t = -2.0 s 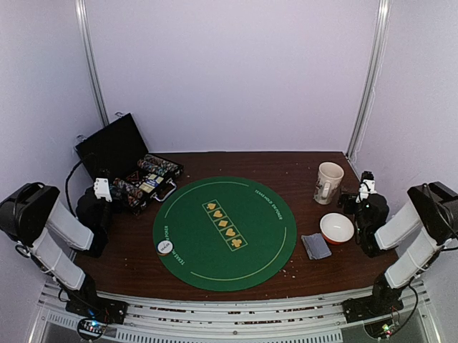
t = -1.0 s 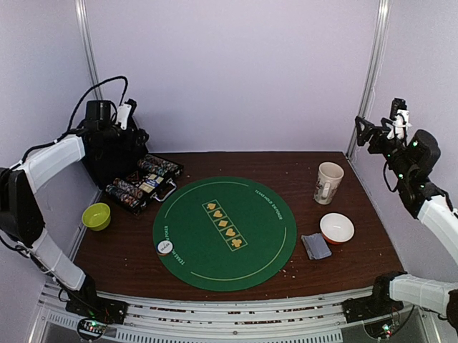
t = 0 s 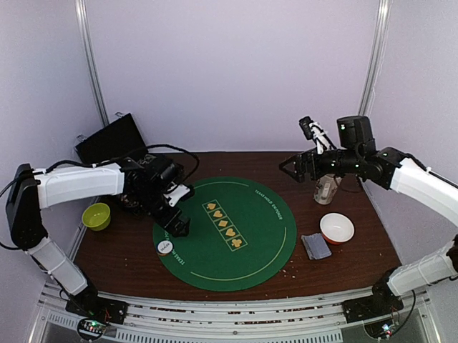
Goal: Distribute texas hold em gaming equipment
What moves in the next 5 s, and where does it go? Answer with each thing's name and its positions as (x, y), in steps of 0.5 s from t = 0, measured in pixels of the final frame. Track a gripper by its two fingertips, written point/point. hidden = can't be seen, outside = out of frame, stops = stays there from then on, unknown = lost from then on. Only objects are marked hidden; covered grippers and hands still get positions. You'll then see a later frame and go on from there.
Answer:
white dealer button: (165, 247) (165, 247) (165, 249) (165, 249) (165, 249) (165, 249) (165, 249) (164, 249) (164, 249) (168, 242) (180, 223)
robot's left gripper: (166, 219)/(186, 233) (159, 242)/(179, 255) (162, 241)/(174, 250) (161, 241)/(174, 250) (161, 241)/(174, 250) (163, 239)/(177, 247) (163, 240)/(177, 249) (160, 242)/(174, 251) (160, 243)/(173, 251) (162, 245)/(172, 251) (180, 210)/(191, 216)
robot's right gripper: (281, 166)/(301, 158) (265, 190)/(285, 180) (262, 199)/(282, 187) (262, 199)/(283, 187) (261, 200)/(281, 186) (261, 201)/(281, 187) (261, 201)/(281, 187) (261, 201)/(281, 187) (261, 201)/(281, 188) (262, 203)/(281, 189) (260, 186)/(282, 176)

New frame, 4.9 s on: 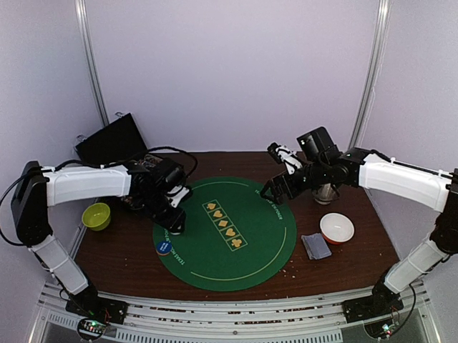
white dealer button: (175, 230) (194, 203) (191, 195) (188, 195) hidden hidden (194, 199) (192, 198) hidden hidden (258, 232)
robot's left gripper: (172, 225)/(182, 231) (200, 196)/(209, 202) (238, 194)/(244, 199) (174, 184)/(192, 190) (184, 194)/(198, 199) (189, 193)/(201, 199) (189, 193)/(203, 200) (188, 195)/(200, 199) (197, 197)/(206, 201) (256, 226)/(263, 235) (250, 216)/(262, 230)
robot's right gripper: (261, 195)/(281, 183) (278, 164)/(303, 161) (306, 155)/(332, 158) (306, 161)/(332, 164) (306, 163)/(332, 166) (306, 163)/(332, 166) (305, 163)/(331, 166) (304, 164)/(330, 167) (297, 165)/(322, 167) (303, 161)/(329, 163) (304, 168)/(329, 171)

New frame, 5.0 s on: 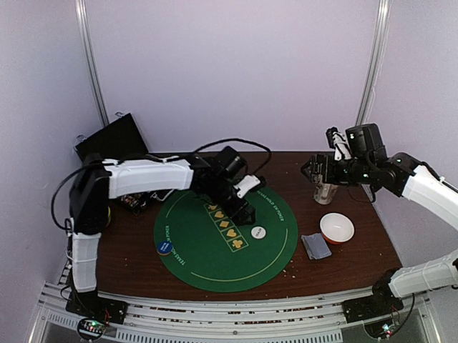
white dealer button: (258, 232) (258, 232) (260, 232) (262, 222) (265, 211) hidden hidden hidden hidden hidden hidden
robot's left gripper: (239, 208)/(253, 222) (165, 204)/(185, 214) (162, 205)/(182, 216) (161, 206)/(181, 216) (156, 219)/(176, 228) (148, 241)/(168, 248) (152, 244)/(169, 250) (156, 244)/(168, 247) (159, 240)/(170, 243) (158, 242)/(173, 246) (161, 241)/(170, 244)
robot's right gripper: (301, 170)/(326, 173) (250, 226)/(274, 219) (256, 236)/(269, 230) (262, 220)/(274, 216) (259, 213)/(276, 206) (255, 208)/(275, 199) (261, 217)/(280, 207) (261, 217)/(281, 207) (262, 217)/(282, 207) (263, 219)/(283, 209) (264, 220)/(284, 210)

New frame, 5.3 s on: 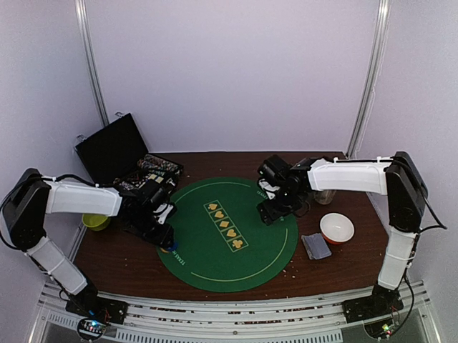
blue small blind button: (170, 246) (180, 248) (182, 249) (182, 250) (181, 251) (186, 256) (216, 273) (236, 281) stops
orange big blind button: (167, 247) (176, 249) (178, 251) (179, 251) (178, 251) (178, 251) (178, 251) (179, 251) hidden hidden hidden
robot's left gripper: (162, 242)/(173, 245) (174, 245)/(185, 249) (164, 246)/(174, 249) (165, 249)/(174, 251) (172, 245)/(179, 247) (172, 244)/(181, 247) (164, 240)/(179, 245) (166, 244)/(183, 254) (166, 244)/(183, 254) (168, 245)/(183, 255) (163, 240)/(176, 247)
robot's right gripper: (263, 221)/(282, 210) (212, 231)/(226, 230) (193, 242)/(202, 245) (185, 244)/(191, 247) (184, 246)/(186, 247) (189, 250)/(189, 250) (214, 265)/(214, 265) (250, 272)/(251, 272) (254, 273)/(254, 272) (251, 262)/(256, 260) (248, 260)/(256, 257)

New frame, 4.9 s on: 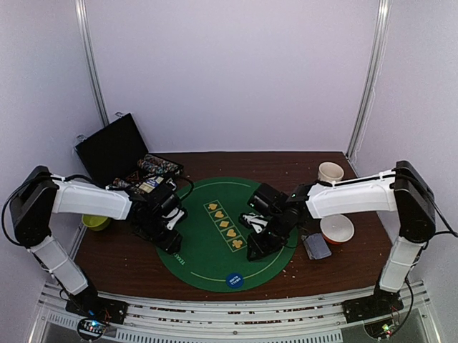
robot's left gripper: (165, 241)/(178, 249) (157, 233)/(171, 241) (159, 183)/(181, 194) (120, 166)/(142, 170) (131, 184)/(146, 191) (132, 188)/(143, 194) (135, 189)/(145, 195) (133, 189)/(144, 195) (133, 188)/(145, 196) stops
robot's right gripper: (248, 260)/(256, 256) (246, 249)/(256, 244) (291, 212)/(321, 205) (282, 194)/(311, 183) (291, 197)/(316, 186) (287, 200)/(312, 190) (286, 200)/(311, 190) (286, 200)/(311, 191) stops

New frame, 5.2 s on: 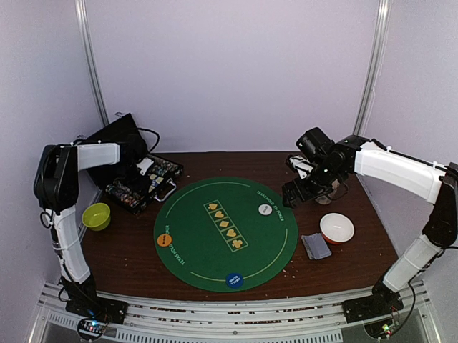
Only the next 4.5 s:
stack of red poker chips: hidden hidden hidden hidden hidden (191, 185) (221, 219) (230, 229) hidden hidden
robot's left gripper: (134, 187)/(146, 194) (135, 187)/(147, 194) (134, 191)/(144, 196) (135, 195)/(143, 200) (136, 193)/(142, 196) (181, 176)/(186, 177) (230, 228)/(233, 227) (234, 237)/(237, 235) stops
robot's right gripper: (285, 204)/(310, 194) (285, 205)/(310, 195) (285, 205)/(309, 195) (285, 209)/(310, 200) (284, 209)/(309, 200) (254, 194)/(278, 179) (254, 242)/(272, 221) (234, 237)/(243, 215) (231, 244)/(235, 225) (231, 237)/(233, 227)

